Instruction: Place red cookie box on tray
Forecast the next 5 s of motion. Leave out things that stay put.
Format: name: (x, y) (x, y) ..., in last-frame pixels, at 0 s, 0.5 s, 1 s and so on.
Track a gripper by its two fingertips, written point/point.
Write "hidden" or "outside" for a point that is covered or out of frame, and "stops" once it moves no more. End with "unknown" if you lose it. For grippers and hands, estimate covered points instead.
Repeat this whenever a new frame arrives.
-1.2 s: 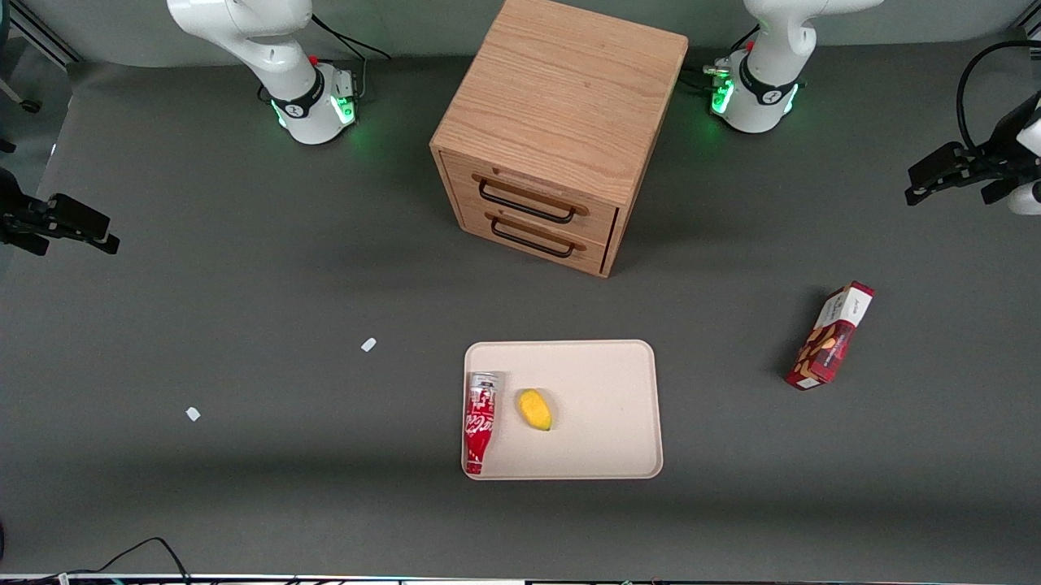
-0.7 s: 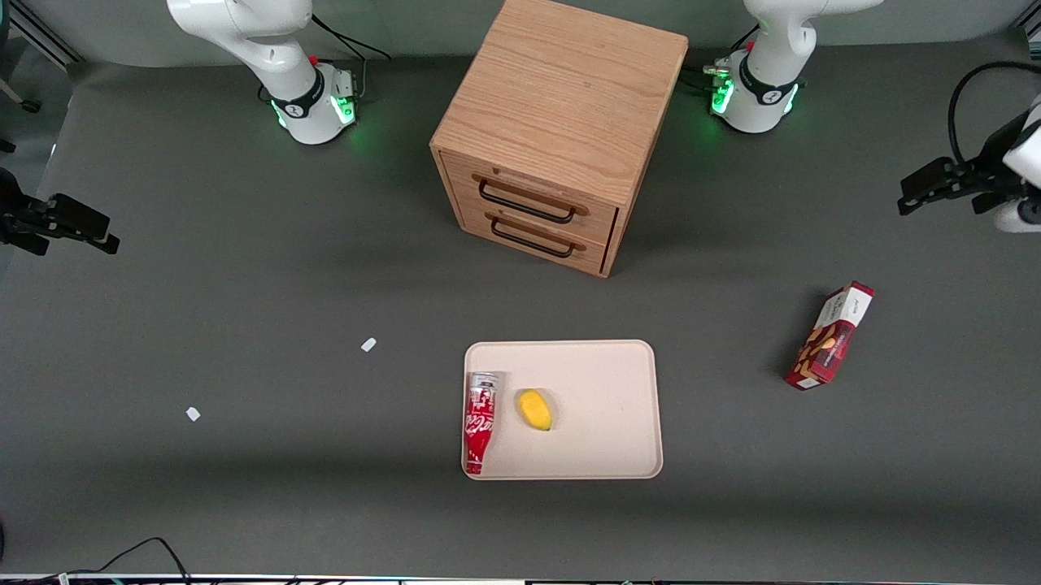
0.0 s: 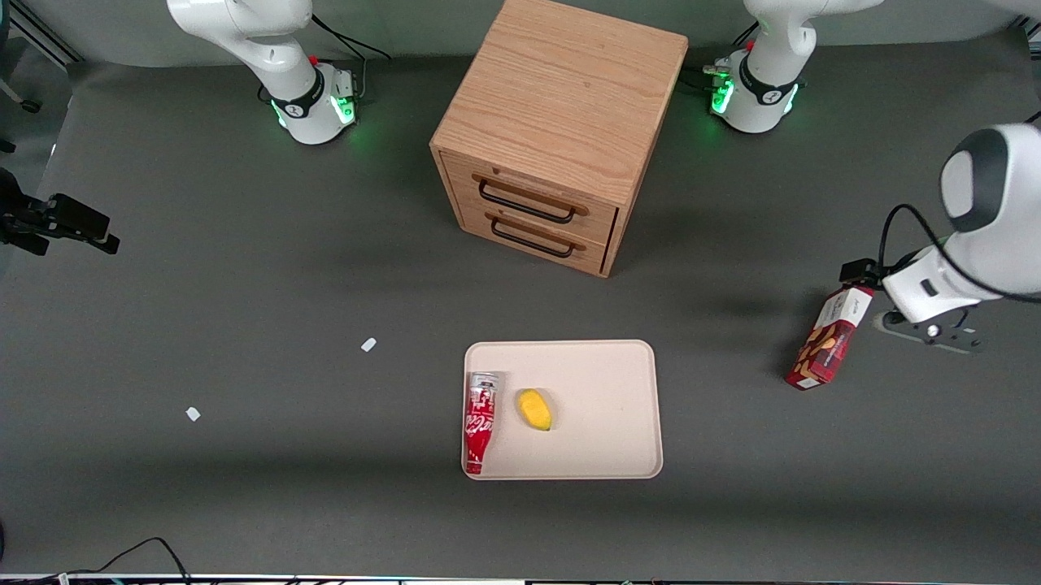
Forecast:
red cookie box: (831, 336) (831, 336) (831, 336) (831, 337) (840, 335) (849, 330) (815, 336) (744, 362) (672, 387) (641, 398) (641, 398)
gripper: (848, 284)/(905, 298) (815, 314)/(864, 334) (816, 326)/(862, 347) (824, 334)/(841, 342) (829, 336)/(837, 341) (850, 327)/(859, 331) (803, 340)/(813, 341) (683, 390)/(691, 390) (637, 401)/(645, 401) (633, 399)/(646, 399) (619, 405)/(666, 405)

